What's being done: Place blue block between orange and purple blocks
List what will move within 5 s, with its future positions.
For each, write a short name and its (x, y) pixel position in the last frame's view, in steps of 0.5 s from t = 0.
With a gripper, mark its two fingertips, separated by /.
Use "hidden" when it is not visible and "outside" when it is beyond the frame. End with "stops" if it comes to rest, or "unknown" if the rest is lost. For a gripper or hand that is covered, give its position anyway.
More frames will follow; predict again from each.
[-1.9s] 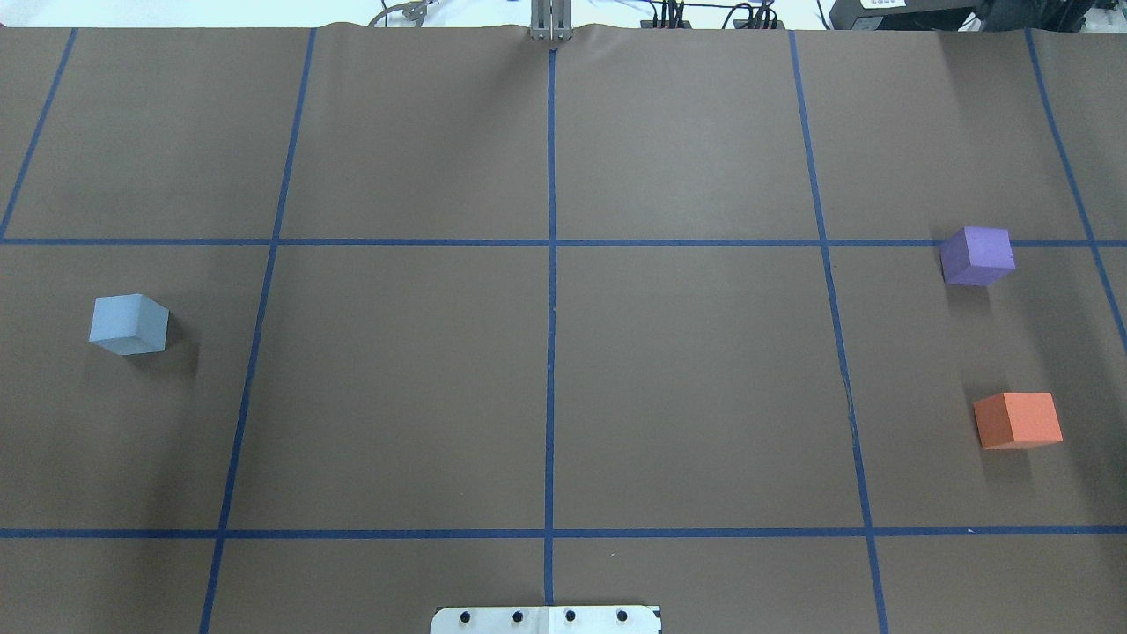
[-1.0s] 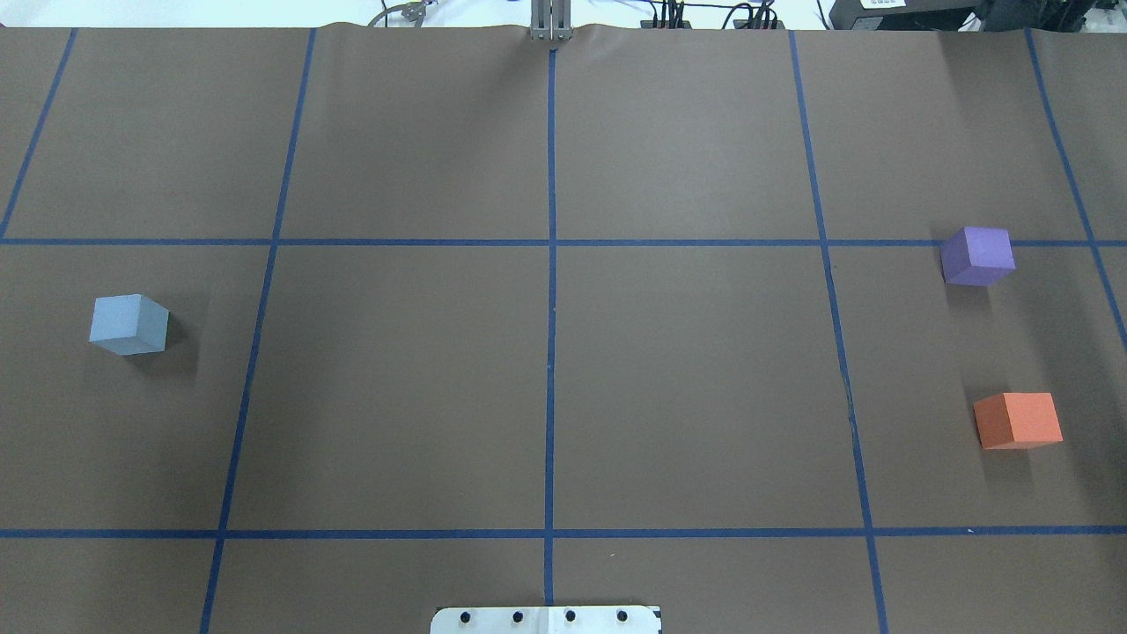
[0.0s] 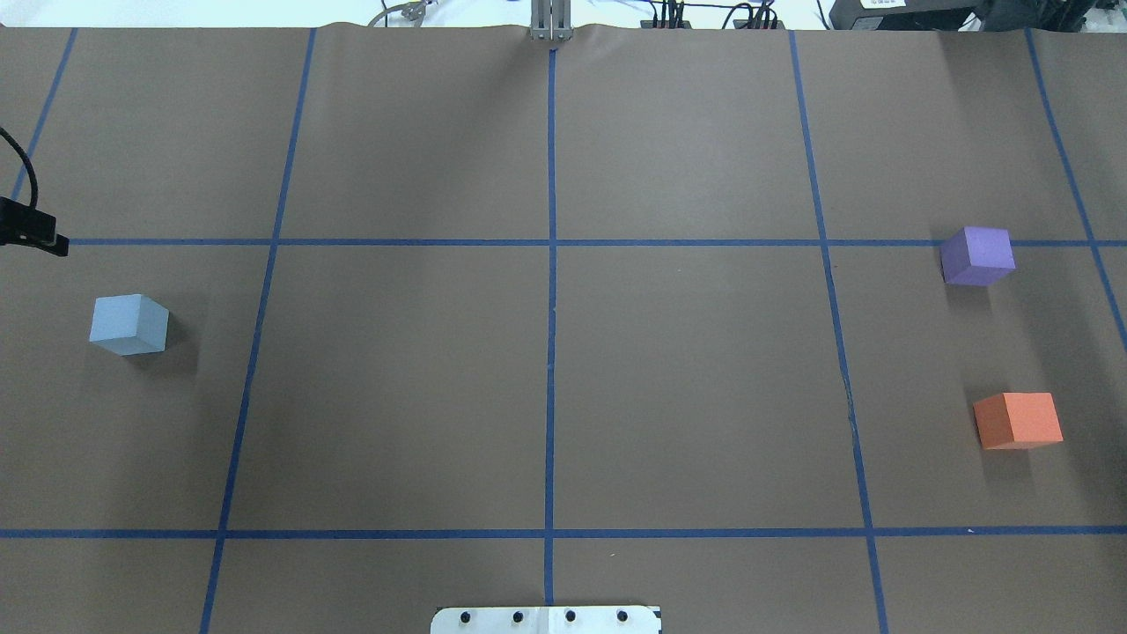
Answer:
light blue block: (129, 324) (129, 324) (129, 324) (131, 327) (165, 329) (300, 297) (419, 279) (498, 294) (553, 323) stops
robot's left gripper: outside/(62, 249) (68, 299)/(139, 292) (78, 316)/(148, 312) (102, 325)/(151, 322) (130, 331)/(169, 328) (258, 279)/(300, 272) (452, 268)/(494, 259) (521, 292)/(559, 287) (531, 320)/(569, 317) (527, 310)/(592, 303) (442, 249)/(512, 235)
robot's right gripper: outside outside outside outside outside outside outside outside outside (1016, 115)/(1087, 130) (775, 144)/(855, 157)

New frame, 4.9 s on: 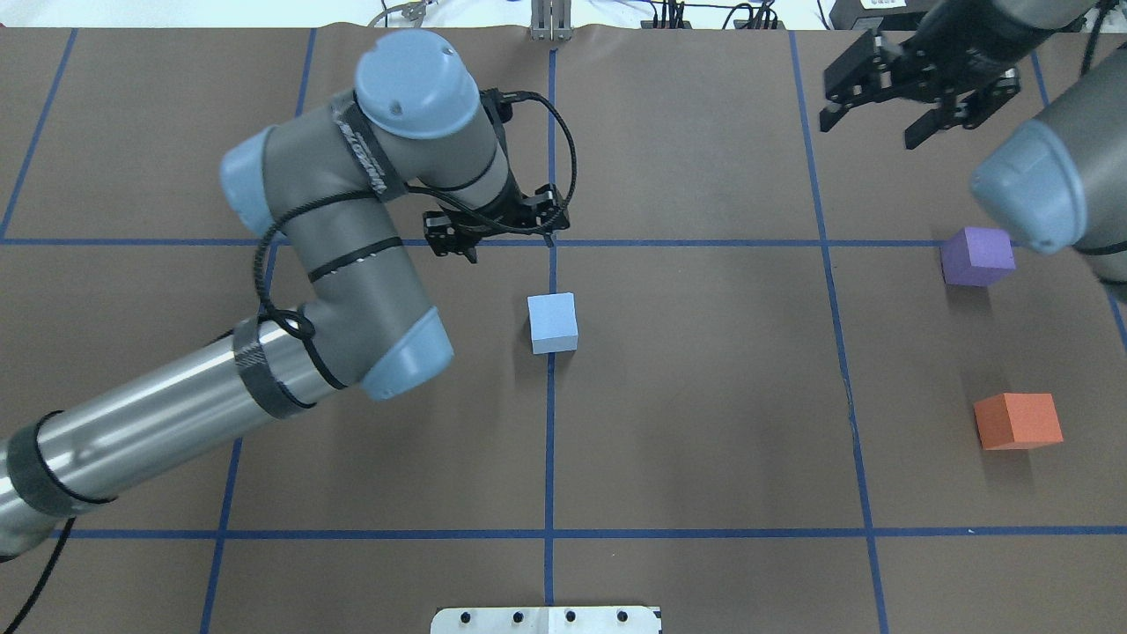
light blue block: (553, 324) (553, 324) (553, 324) (551, 324) (550, 324) (640, 291) (739, 255) (838, 219) (938, 233) (995, 265) (1031, 297)
robot's left gripper: (475, 257)/(544, 244) (280, 239)/(351, 235) (166, 220)/(240, 222) (142, 213)/(217, 214) (131, 215)/(206, 216) (41, 188)/(117, 199) outside outside outside outside outside
robot's right gripper: (828, 126)/(907, 141) (619, 218)/(700, 227) (536, 281)/(607, 283) (523, 311)/(588, 308) (519, 321)/(579, 317) (524, 315)/(564, 312) (602, 264)/(645, 264) (800, 212)/(844, 212) (976, 231)/(1020, 229) (1018, 271)/(1061, 271) (998, 295)/(1040, 295)

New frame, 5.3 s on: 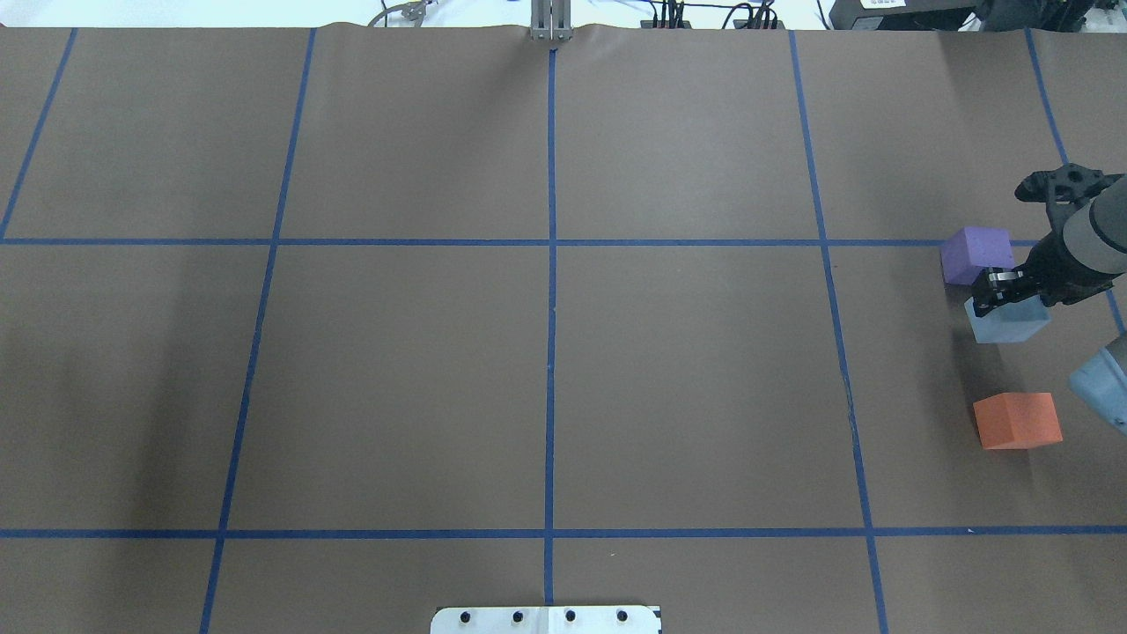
light blue block: (1007, 315) (994, 325) stops
robot's right gripper: (982, 308)/(1024, 307) (968, 321)/(1008, 319) (967, 323)/(1007, 321) (956, 319)/(1023, 316) (973, 283)/(1042, 280) outside outside outside outside outside outside

